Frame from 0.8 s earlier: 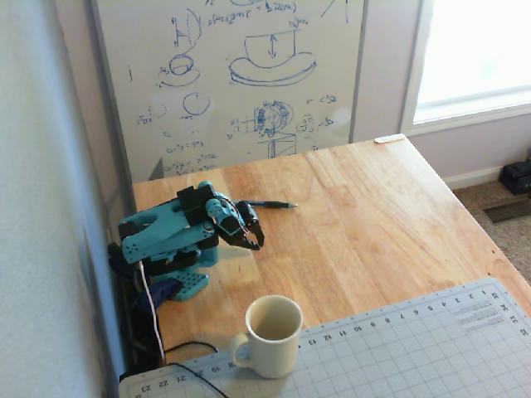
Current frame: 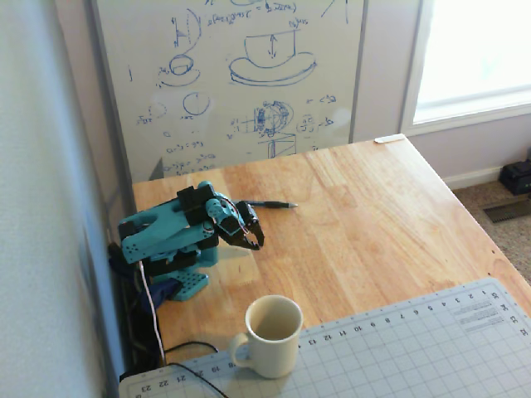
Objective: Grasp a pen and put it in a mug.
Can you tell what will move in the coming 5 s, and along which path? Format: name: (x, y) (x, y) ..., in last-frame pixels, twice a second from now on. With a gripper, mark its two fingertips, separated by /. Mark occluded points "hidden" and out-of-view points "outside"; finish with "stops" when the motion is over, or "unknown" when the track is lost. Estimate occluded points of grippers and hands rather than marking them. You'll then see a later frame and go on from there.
dark blue pen: (262, 204) (262, 204) (262, 204) (262, 204) (262, 204) (262, 204) (263, 204) (266, 204) (288, 194) (328, 183) (336, 210)
gripper: (261, 248)/(261, 248) (263, 223)/(263, 223) (275, 192)/(283, 197) (281, 190)/(287, 200) (285, 197)/(290, 208) (278, 200)/(283, 210) (278, 201)/(283, 211) (279, 203)/(280, 206) (303, 189)/(304, 193) (343, 164)/(345, 167) (348, 187)/(347, 190)

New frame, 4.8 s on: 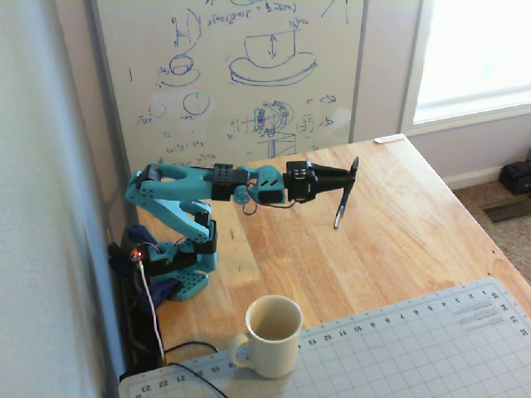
dark blue pen: (346, 193) (320, 236) (295, 278) (290, 288) (288, 324) (277, 337) (282, 333) (275, 340) stops
gripper: (355, 176)/(356, 179) (328, 212)/(325, 214) (302, 266)/(298, 268) (302, 275)/(297, 277) (302, 276)/(295, 279) (327, 247)/(326, 246) (340, 205)/(341, 203) (297, 214)/(298, 213) (264, 224)/(265, 223) (258, 245)/(259, 244) (258, 245)/(259, 244)

